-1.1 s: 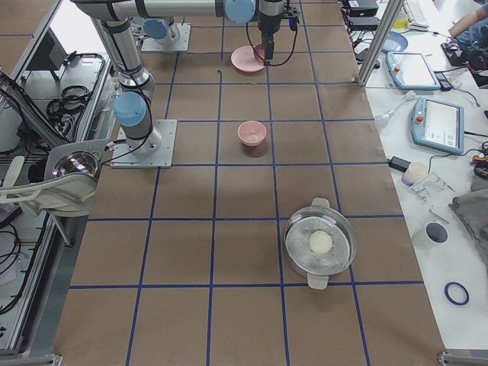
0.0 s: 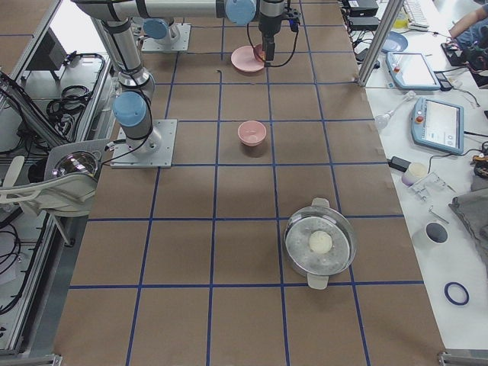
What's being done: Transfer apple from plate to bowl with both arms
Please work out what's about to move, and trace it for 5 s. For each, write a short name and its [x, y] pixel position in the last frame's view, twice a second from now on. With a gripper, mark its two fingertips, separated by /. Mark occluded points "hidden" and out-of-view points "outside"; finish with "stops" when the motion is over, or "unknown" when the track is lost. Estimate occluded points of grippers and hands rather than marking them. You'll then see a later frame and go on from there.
pink bowl: [252, 133] [252, 133] [252, 133] [252, 133] [252, 133] [252, 133] [252, 133] [252, 133] [254, 121] [258, 107] [261, 92]
right gripper: [268, 66]/[267, 62] [268, 67]/[267, 62] [269, 69]/[268, 64] [270, 87]/[271, 83] [272, 106]/[274, 102] [273, 125]/[277, 120] [268, 136]/[272, 131] [262, 146]/[266, 142] [262, 135]/[266, 132] [263, 120]/[267, 118] [264, 105]/[267, 103]
left gripper: outside outside outside outside outside outside outside [269, 36]/[267, 31] [267, 41]/[265, 36] [264, 47]/[264, 42] [262, 54]/[262, 48]

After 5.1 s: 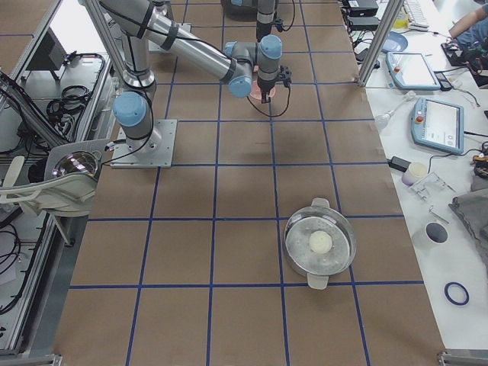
red apple: hidden hidden [268, 38] hidden hidden hidden [260, 90] [259, 92] stops
right gripper: [264, 102]/[268, 101] [260, 104]/[263, 103] [261, 106]/[264, 102] [267, 101]/[269, 96] [267, 91]/[268, 86] [267, 81]/[267, 77] [266, 71]/[266, 67] stops
left gripper: [262, 55]/[262, 50] [266, 48]/[265, 43] [269, 42]/[267, 36] [266, 47]/[265, 42] [264, 62]/[263, 56] [262, 77]/[261, 71] [260, 92]/[259, 85] [261, 74]/[261, 68] [263, 54]/[262, 49] [264, 44]/[263, 39] outside

